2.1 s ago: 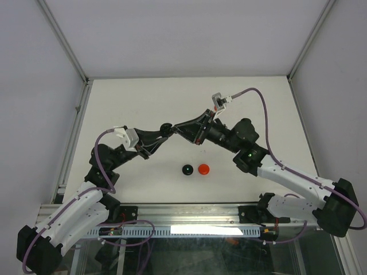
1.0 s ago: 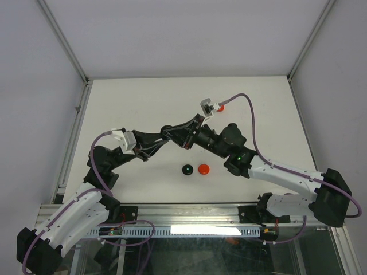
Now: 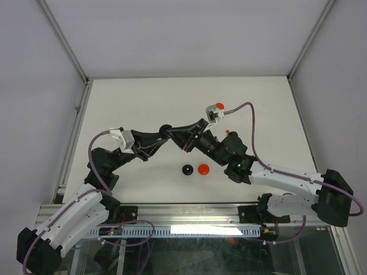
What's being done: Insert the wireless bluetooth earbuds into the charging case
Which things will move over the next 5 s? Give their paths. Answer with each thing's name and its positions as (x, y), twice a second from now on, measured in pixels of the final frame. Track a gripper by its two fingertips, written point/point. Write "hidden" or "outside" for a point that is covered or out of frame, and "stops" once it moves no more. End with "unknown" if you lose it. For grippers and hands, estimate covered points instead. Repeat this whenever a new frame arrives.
robot's left gripper: (164, 134)/(166, 137) (164, 133)/(166, 137) (163, 133)/(166, 137) (162, 132)/(164, 135) (161, 131)/(163, 134) (160, 129)/(162, 132) (162, 131)/(164, 134) (164, 133)/(166, 136) (164, 133)/(167, 136) (165, 134)/(167, 137) (171, 138)/(172, 142)
robot's right gripper: (166, 130)/(168, 129) (167, 130)/(168, 129) (167, 130)/(169, 130) (165, 129)/(167, 129) (165, 130)/(168, 130) (162, 135)/(171, 133) (162, 133)/(172, 128) (161, 138)/(170, 133) (158, 142)/(166, 136) (156, 140)/(164, 134) (172, 126)/(183, 116)

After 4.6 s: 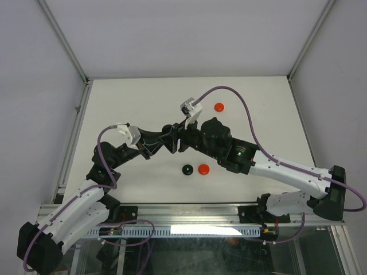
black charging case: (167, 131) (171, 135) (174, 138) (176, 140) (174, 139) (173, 152) (174, 159) stops
robot's left gripper: (166, 134)/(168, 137) (171, 140)/(173, 144) (172, 141)/(173, 145) (173, 140)/(174, 144) (171, 139)/(173, 140) (170, 155)/(173, 155) (171, 161)/(173, 160) (162, 160)/(172, 157) (146, 129)/(165, 129) (138, 133)/(158, 136) (138, 132)/(158, 135)
robot's right gripper: (159, 137)/(168, 131) (173, 130)/(184, 120) (168, 146)/(174, 137) (173, 144)/(176, 134) (184, 136)/(196, 128) (196, 144)/(211, 137) (198, 143)/(214, 137) (201, 145)/(217, 139) (208, 127)/(224, 124) (213, 111)/(227, 111) (214, 107)/(225, 107)

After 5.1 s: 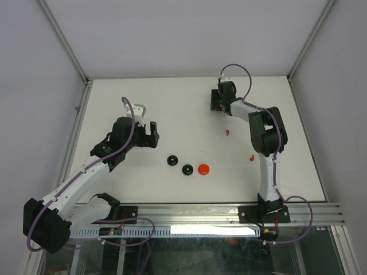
red charging case: (219, 107) (218, 112) hidden (188, 133) (183, 139) (179, 141) (178, 141) (177, 141) (175, 140) (174, 145) (174, 148)
robot's left gripper: (139, 133)/(158, 136) (142, 133)/(160, 137) (149, 133)/(165, 137) (162, 134)/(172, 139) (171, 140)/(175, 142) (176, 143)/(178, 144) (180, 145)/(181, 145) (177, 143)/(178, 145) (174, 141)/(175, 145) (174, 145)/(174, 149) (174, 151)/(174, 155)
robot's right gripper: (213, 106)/(223, 106) (212, 113)/(221, 112) (196, 124)/(205, 120) (185, 134)/(191, 125) (179, 145)/(183, 133) (176, 148)/(179, 136) (175, 148)/(178, 136) (177, 153)/(183, 131) (181, 147)/(188, 125) (175, 150)/(181, 129) (175, 148)/(181, 128)

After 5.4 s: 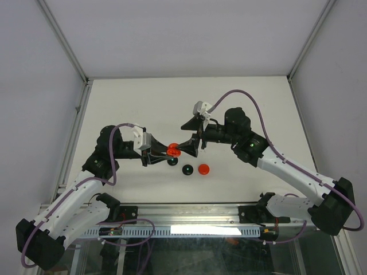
red charging case: (174, 150) (170, 138) (164, 134) (164, 134) (164, 135) (164, 135) (164, 135) (164, 135) (164, 135) (165, 135) (169, 133)
robot's left gripper: (174, 152)/(174, 156) (169, 140)/(171, 144) (163, 137)/(165, 140) (163, 138)/(165, 141) (163, 138)/(165, 141) (163, 139)/(165, 141) (163, 139)/(165, 141) (163, 139)/(165, 141) (163, 139)/(165, 142) (164, 139)/(166, 141) (168, 136)/(170, 139)
robot's right gripper: (175, 146)/(181, 128) (189, 134)/(202, 121) (216, 132)/(232, 129) (229, 141)/(242, 141) (226, 131)/(234, 130) (226, 131)/(232, 131) (226, 131)/(230, 131) (226, 132)/(230, 132) (227, 133)/(229, 133) (217, 122)/(219, 122) (197, 117)/(200, 116)

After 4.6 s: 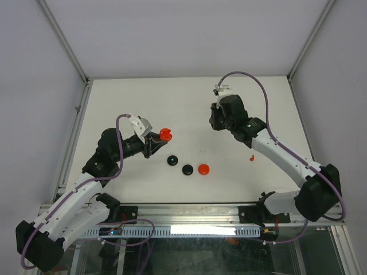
red charging case: (166, 135) (170, 133) (173, 134) (173, 135) stops
red earbud: hidden hidden (181, 129) (175, 135) stops
robot's left gripper: (165, 138)/(167, 141) (169, 134)/(171, 137) (173, 136)/(174, 140) (173, 137)/(175, 141) (174, 138)/(175, 142) (173, 138)/(174, 141) stops
robot's right gripper: (211, 120)/(214, 119) (192, 119)/(194, 117) (179, 130)/(180, 128) (172, 134)/(174, 132) (173, 134)/(174, 132) (173, 137)/(174, 134) (172, 142)/(174, 137) (172, 144)/(180, 130) (174, 138)/(186, 123) (179, 135)/(193, 122) (193, 133)/(208, 123)

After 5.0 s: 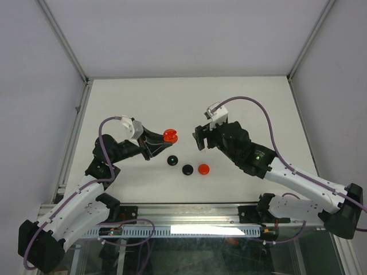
red earbud: hidden hidden hidden hidden (245, 154) (234, 149) hidden (224, 143) stops
robot's right gripper: (194, 133)/(209, 124) (223, 148)/(240, 147) (241, 153)/(257, 158) (241, 156)/(256, 162) (233, 149)/(247, 154) (222, 146)/(235, 149) (210, 145)/(224, 145) (211, 139)/(223, 138) (219, 141)/(226, 140) (221, 141)/(226, 141) (222, 143)/(225, 143)

